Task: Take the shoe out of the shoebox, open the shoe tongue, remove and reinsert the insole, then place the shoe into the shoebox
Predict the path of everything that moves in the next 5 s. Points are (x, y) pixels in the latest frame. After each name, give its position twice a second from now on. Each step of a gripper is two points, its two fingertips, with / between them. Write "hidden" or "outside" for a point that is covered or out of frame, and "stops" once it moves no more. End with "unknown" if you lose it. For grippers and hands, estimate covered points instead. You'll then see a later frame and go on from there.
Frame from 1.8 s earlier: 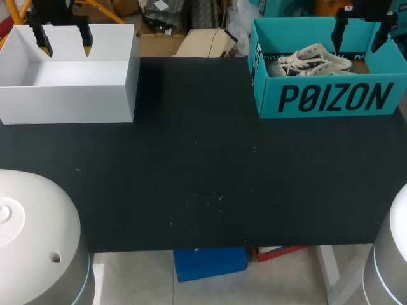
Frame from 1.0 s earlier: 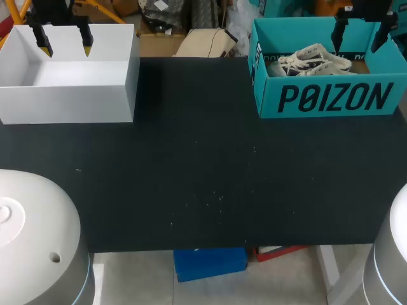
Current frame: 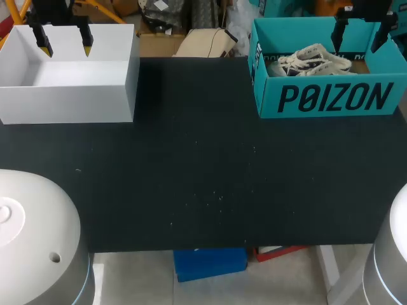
robot's right gripper: (338, 52)/(370, 52) (338, 52)/(369, 52) (335, 50)/(365, 44) (343, 55)/(362, 42) (341, 57)/(346, 36) (328, 57)/(328, 46) (320, 61)/(321, 52) (316, 63)/(316, 56) (318, 71)/(318, 64) (323, 74)/(323, 68) (324, 81)/(324, 78)

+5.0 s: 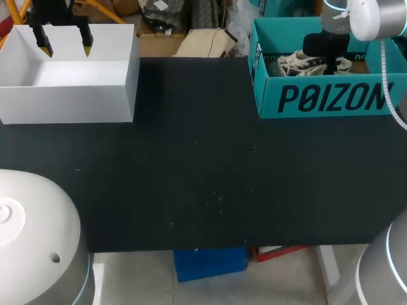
black and white canvas sneaker: (315, 65) (318, 64) (333, 53) (330, 44) (315, 58) (274, 111) (229, 152) (207, 161) (192, 166) stops
robot's right gripper: (324, 81)/(324, 78) (326, 74)/(326, 74) (341, 39)/(341, 38) (344, 22)/(344, 22) (329, 33)/(329, 32) (282, 105)/(282, 105) (237, 142)/(237, 142) (211, 151)/(211, 151) (197, 154)/(197, 154) (198, 157)/(199, 141) (206, 152)/(206, 127)

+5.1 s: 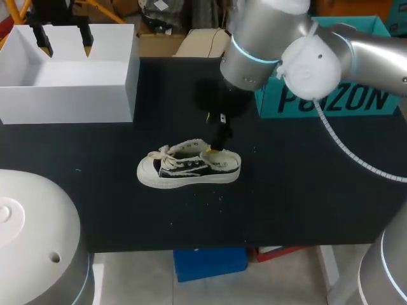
robot's right gripper: (209, 152)/(208, 127) (212, 153)/(211, 128) (212, 153)/(212, 128) (212, 153)/(212, 128) (212, 150)/(213, 124) (223, 152)/(223, 127) (230, 161)/(230, 136) (231, 169)/(231, 144) (227, 176)/(227, 151) (221, 180)/(221, 156) (220, 179)/(220, 158)

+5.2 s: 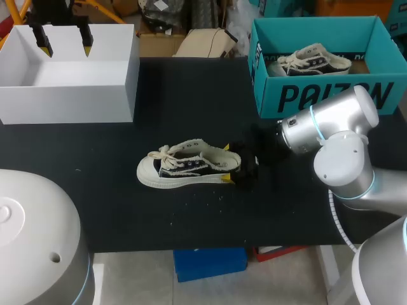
robot's left gripper: (52, 54)/(85, 55) (87, 58)/(122, 60) (99, 67)/(135, 67) (113, 81)/(148, 85) (141, 119)/(176, 127) (164, 135)/(197, 142) (173, 148)/(204, 156) (173, 156)/(202, 165) (181, 158)/(194, 162) (189, 152)/(190, 153) (182, 143)/(183, 143)

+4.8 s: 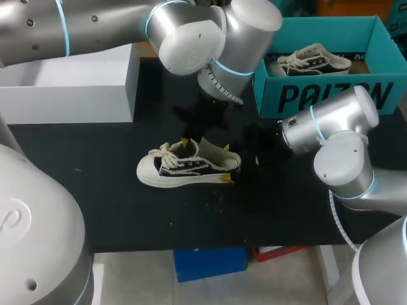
robot's left gripper: (187, 145)/(188, 145) (173, 147)/(174, 147) (160, 155)/(161, 155) (134, 160)/(156, 165) (120, 157)/(153, 161) (115, 156)/(148, 159) (129, 134)/(156, 140) (164, 122)/(167, 123) (173, 121)/(173, 121) (176, 128)/(176, 128) (175, 130)/(175, 130)

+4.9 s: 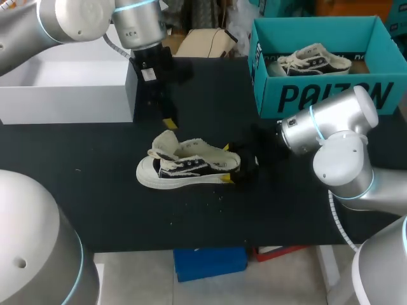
robot's left gripper: (175, 129)/(175, 129) (182, 130)/(182, 130) (184, 130)/(184, 130) (186, 134)/(186, 134) (193, 151)/(193, 151) (193, 151)/(193, 151) (196, 157)/(196, 157) (197, 162)/(197, 162) (196, 173)/(196, 173) (198, 177)/(198, 177) (199, 178)/(199, 179)

